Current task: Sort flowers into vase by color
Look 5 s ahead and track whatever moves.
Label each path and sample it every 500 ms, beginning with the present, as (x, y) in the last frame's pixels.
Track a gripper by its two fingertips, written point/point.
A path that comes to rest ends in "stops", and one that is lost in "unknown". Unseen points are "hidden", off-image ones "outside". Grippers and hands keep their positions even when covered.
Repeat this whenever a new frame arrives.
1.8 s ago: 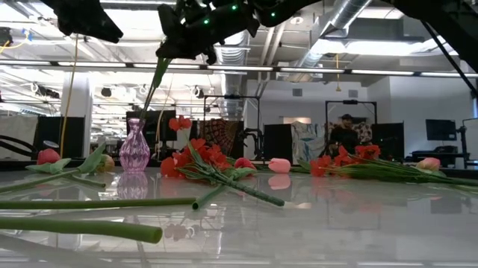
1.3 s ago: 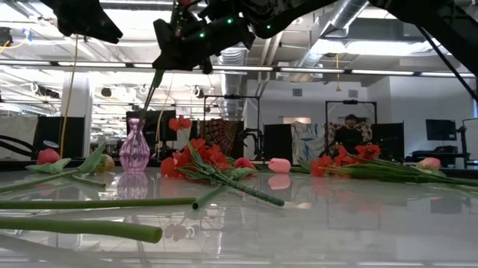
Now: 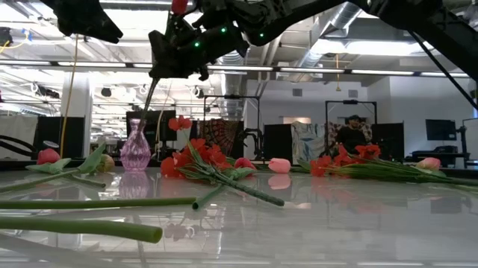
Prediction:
red tulip: (161, 58) (159, 62) (157, 66) (155, 70) stops
robot's left gripper: (118, 43)/(121, 38) (118, 43)/(121, 38) (118, 43)/(121, 38) (118, 43)/(121, 39) (118, 43)/(119, 37) (117, 43)/(118, 36) (122, 48)/(124, 41) (130, 55)/(131, 48) (125, 56)/(124, 47) (115, 80)/(111, 73) (111, 92)/(101, 87)
robot's right gripper: (150, 74)/(152, 74) (148, 72)/(150, 73) (147, 76)/(154, 78) (152, 67)/(166, 73) (178, 75)/(191, 81) (205, 82)/(215, 87) (256, 79)/(259, 76) (288, 51)/(294, 55) (287, 57)/(293, 64) (277, 48)/(281, 56) (277, 47)/(281, 55)

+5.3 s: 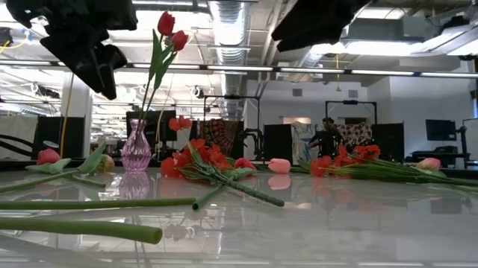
red tulip: (58, 167) (58, 167) (58, 167) (58, 167) (58, 167) (58, 167) (58, 167) (58, 163) (57, 153) (64, 131) (84, 92)
yellow-pink tulip: (84, 170) (84, 170) (84, 170) (84, 170) (84, 170) (84, 170) (84, 170) (86, 164) (92, 149) (112, 149) (154, 171)
robot's left gripper: (111, 97)/(100, 91) (94, 104)/(82, 97) (79, 130)/(63, 129) (77, 132)/(55, 133) (85, 132)/(62, 133) (69, 153)/(43, 154) (66, 169)/(42, 171) (64, 180)/(48, 181) (71, 173)/(70, 174) (104, 118)/(104, 118) (89, 95)/(89, 95)
robot's right gripper: (271, 40)/(277, 51) (264, 54)/(270, 61) (263, 57)/(269, 64) (264, 57)/(269, 64) (267, 55)/(270, 62) (271, 59)/(274, 66) (275, 63)/(277, 69) (277, 61)/(279, 67) (282, 60)/(282, 66) (271, 35)/(272, 45) (264, 29)/(270, 42)

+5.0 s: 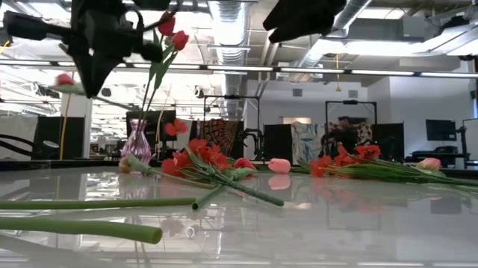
red tulip: (84, 92) (122, 58) (158, 39) (169, 33) (169, 26) (170, 19) (181, 24) (190, 15) hidden hidden hidden
robot's left gripper: (89, 95)/(89, 95) (129, 55)/(129, 55) (163, 35)/(163, 35) (174, 31)/(174, 31) (181, 26)/(181, 26) (181, 27)/(180, 28) (172, 2)/(158, 17) outside outside outside outside
robot's right gripper: (264, 29)/(270, 42) (244, 26)/(256, 47) (187, 11)/(197, 45) (183, 6)/(192, 40) (184, 11)/(191, 36) (186, 17)/(186, 18) (190, 23)/(190, 24) (193, 17)/(193, 19) outside outside outside

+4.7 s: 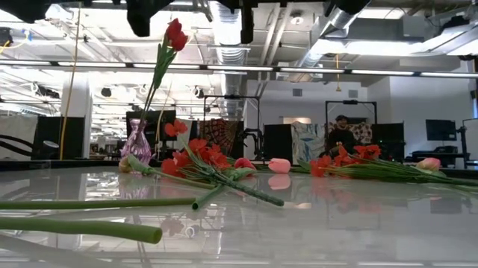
red tulip: hidden hidden hidden hidden hidden hidden hidden (134, 29) (140, 41) (147, 54) (149, 64)
robot's left gripper: outside outside outside outside outside (146, 10)/(146, 10) (136, 36)/(136, 36) (141, 47)/(141, 47) (146, 61)/(146, 61) (149, 75)/(149, 75) (151, 81)/(151, 81)
robot's right gripper: outside outside outside outside outside/(191, 4) outside/(195, 20) outside/(195, 25) outside/(195, 28) (186, 2)/(195, 30) stops

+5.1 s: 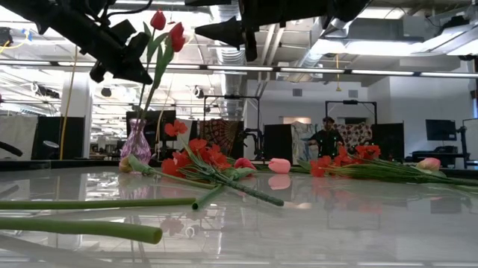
red tulip: (149, 65) (146, 72) (144, 84) (141, 84) stops
red tulip: (227, 180) (227, 180) (227, 180) (227, 180) (227, 180) (227, 180) (227, 180) (227, 180) (227, 180) (235, 180) (255, 180)
robot's left gripper: (151, 82)/(151, 82) (147, 88)/(147, 88) (144, 91)/(147, 90) (136, 98)/(143, 97) (119, 75)/(123, 72) (81, 70)/(80, 57) (68, 65)/(64, 50) (71, 85)/(61, 71) stops
robot's right gripper: (185, 2)/(195, 31) (184, 2)/(194, 30) (184, 2)/(194, 30) (184, 2)/(194, 31) (184, 3)/(194, 31) outside/(188, 9) (204, 22)/(225, 49) (213, 117)/(242, 134) (212, 154)/(244, 162) (218, 173)/(251, 179) (234, 184)/(240, 184)

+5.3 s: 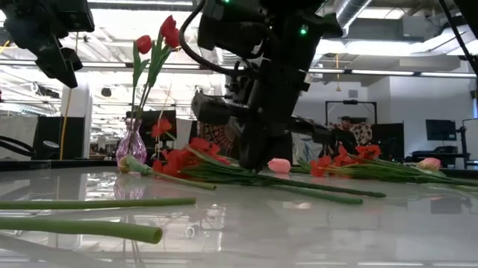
red tulip: (267, 180) (259, 124) (251, 68) (243, 12) (221, 12) (198, 12) (180, 12) (182, 12) (182, 15) (166, 19) (135, 24)
robot's left gripper: (72, 85)/(62, 73) (69, 87)/(60, 74) (65, 86)/(55, 71) (101, 35)/(87, 14) outside outside outside outside outside (173, 4)/(173, 4) (138, 26)/(138, 26)
robot's right gripper: (245, 174)/(247, 174) (245, 104)/(247, 105) (250, 37)/(252, 38) outside outside outside outside outside outside outside/(190, 8) outside/(199, 26)

